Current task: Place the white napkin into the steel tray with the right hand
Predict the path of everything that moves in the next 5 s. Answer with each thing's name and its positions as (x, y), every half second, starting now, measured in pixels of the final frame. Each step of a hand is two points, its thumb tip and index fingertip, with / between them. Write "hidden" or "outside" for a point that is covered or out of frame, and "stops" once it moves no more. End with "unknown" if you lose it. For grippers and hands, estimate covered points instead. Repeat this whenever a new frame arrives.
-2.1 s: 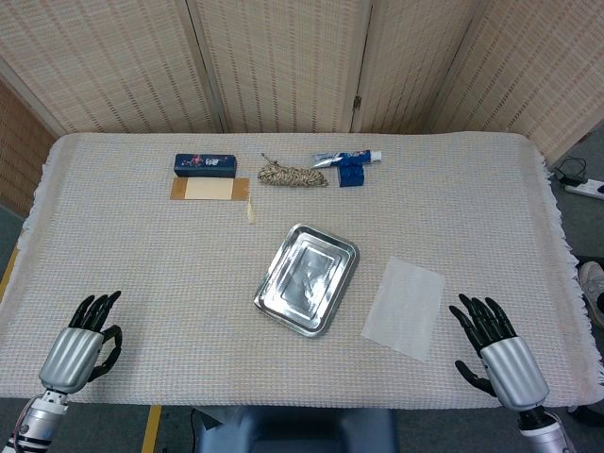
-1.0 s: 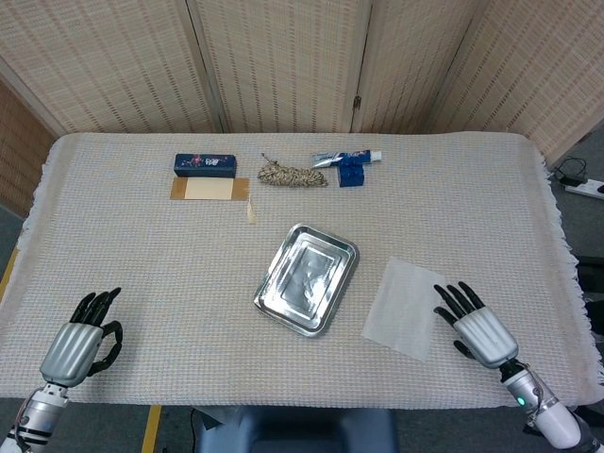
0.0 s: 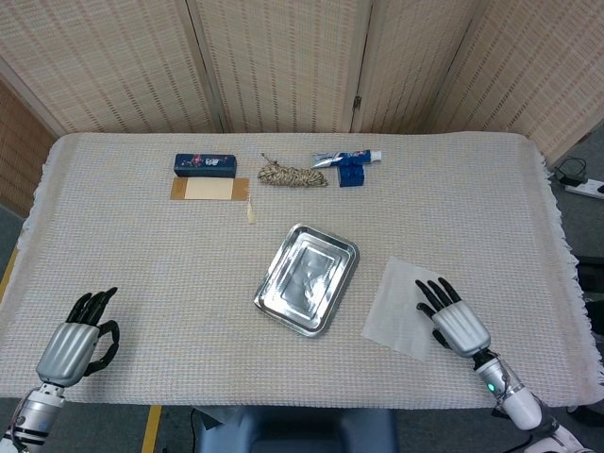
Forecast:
white napkin: (405, 308) (406, 314) (407, 315) (407, 310) (398, 299) (359, 283) (343, 287) (333, 286) (327, 285) stops
left robot hand: (116, 343)/(117, 339) (113, 343)/(114, 339) (114, 343)/(114, 339) (114, 344)/(115, 340) (113, 343)/(114, 339) (108, 339)/(108, 335) (103, 338)/(104, 334) stops
right robot hand: (434, 332)/(418, 307) (431, 337)/(416, 316) (430, 334)/(424, 324) (431, 328)/(426, 320) (421, 310)/(416, 299) (385, 296)/(380, 286) (365, 296)/(359, 287) (350, 291)/(342, 281) (343, 289)/(333, 277) (342, 286)/(318, 255) (337, 284)/(316, 254)

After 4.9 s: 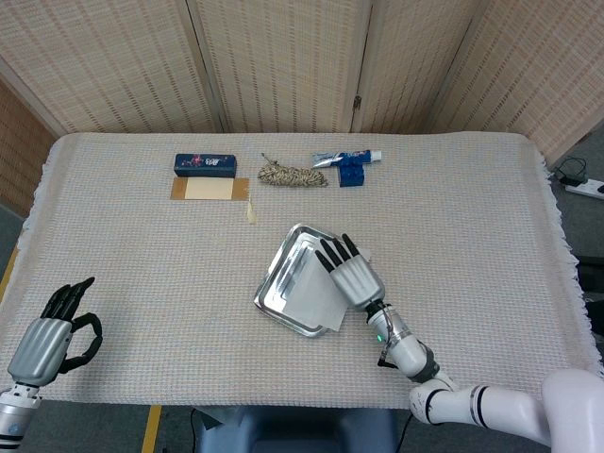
white napkin: (326, 284) (325, 287) (318, 285) (315, 283) (315, 283) (315, 283) (315, 283) (306, 279) stops
right robot hand: (338, 283)/(316, 252) (334, 285)/(316, 261) (327, 285)/(307, 263) (330, 283)/(311, 261) (345, 292)/(324, 267) (364, 302)/(344, 276) (361, 303)/(343, 280) (349, 304)/(333, 282) (353, 301)/(337, 279) (373, 299)/(350, 269) (435, 315)/(414, 277)

